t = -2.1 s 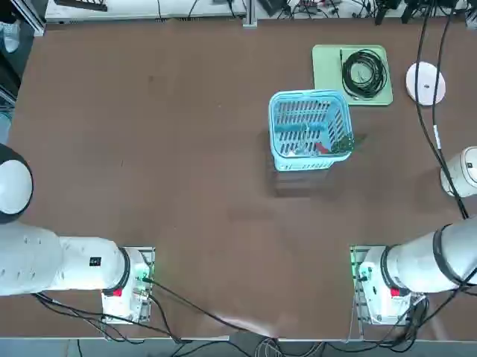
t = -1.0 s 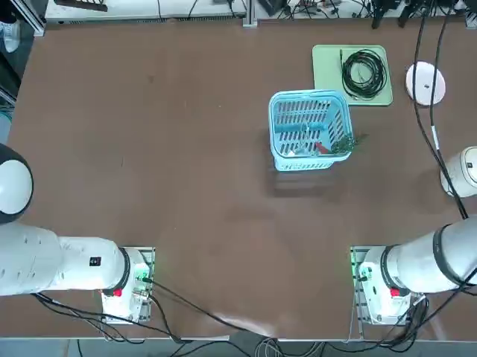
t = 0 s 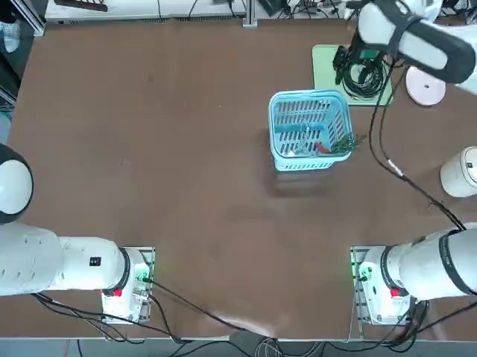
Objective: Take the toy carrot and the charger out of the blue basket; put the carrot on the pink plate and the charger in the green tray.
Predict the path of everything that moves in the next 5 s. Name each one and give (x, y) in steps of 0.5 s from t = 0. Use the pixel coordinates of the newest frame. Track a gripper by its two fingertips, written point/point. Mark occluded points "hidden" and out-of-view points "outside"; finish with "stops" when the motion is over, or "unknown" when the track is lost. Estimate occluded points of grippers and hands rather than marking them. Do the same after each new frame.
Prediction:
toy carrot with green leaves: (335, 146) (335, 146) (335, 146) (335, 146) (335, 146) (335, 146) (335, 146) hidden hidden hidden (343, 136)
right gripper: (338, 83)/(361, 83) (331, 95)/(354, 95) (323, 107)/(346, 108) (316, 122)/(337, 123) (315, 135)/(336, 136) (313, 147)/(333, 147) (311, 152)/(330, 152) (311, 155)/(328, 155) (313, 155)/(324, 155) (315, 151)/(322, 151) (321, 138)/(328, 138)

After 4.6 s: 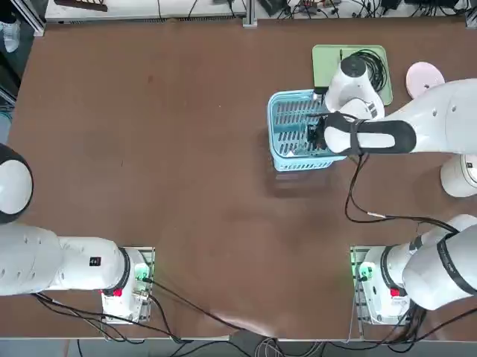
toy carrot with green leaves: (337, 147) (345, 132) (361, 102) (399, 65) (429, 47) (447, 50) (452, 60) (453, 66) (453, 69) (453, 70) (449, 77)
right gripper: (315, 148)/(323, 148) (323, 135)/(330, 135) (334, 109)/(344, 109) (367, 75)/(377, 76) (398, 59)/(408, 60) (423, 63)/(433, 63) (432, 73)/(442, 73) (433, 77)/(444, 77) (434, 80)/(444, 79) (432, 81)/(444, 80) (430, 81)/(447, 79)

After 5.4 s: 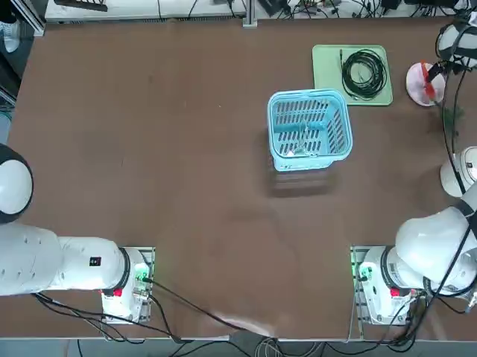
right gripper: (427, 81)/(452, 77) (420, 66)/(445, 62) (413, 51)/(438, 48) (398, 47)/(421, 45) (356, 78)/(378, 77) (315, 109)/(335, 110) (305, 121)/(323, 121) (296, 133)/(310, 132) (293, 139)/(306, 137) (294, 141)/(305, 140) (299, 141)/(303, 140)

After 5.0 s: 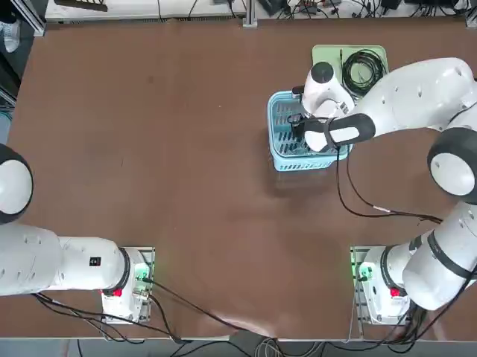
pale blue charger with white cord: (300, 144) (301, 144) (306, 142) (317, 134) (320, 125) (341, 84) (362, 67) (358, 61) (345, 63) (339, 72) (333, 82)
right gripper: (299, 141)/(303, 140) (301, 139)/(304, 138) (307, 134)/(310, 133) (318, 127)/(322, 127) (323, 116)/(328, 115) (344, 76)/(349, 74) (365, 49)/(371, 48) (360, 45)/(366, 44) (348, 48)/(354, 46) (344, 50)/(355, 47) (341, 52)/(355, 48)

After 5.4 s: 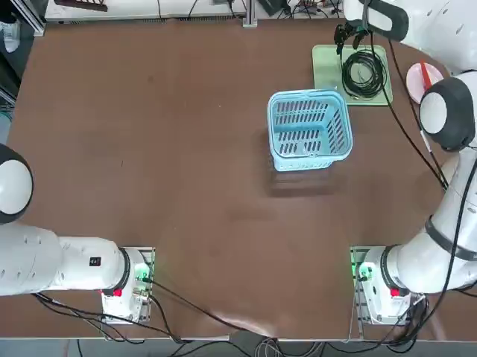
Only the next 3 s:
right gripper: (338, 54)/(356, 48) (341, 46)/(360, 40) (345, 31)/(365, 26) outside outside outside outside

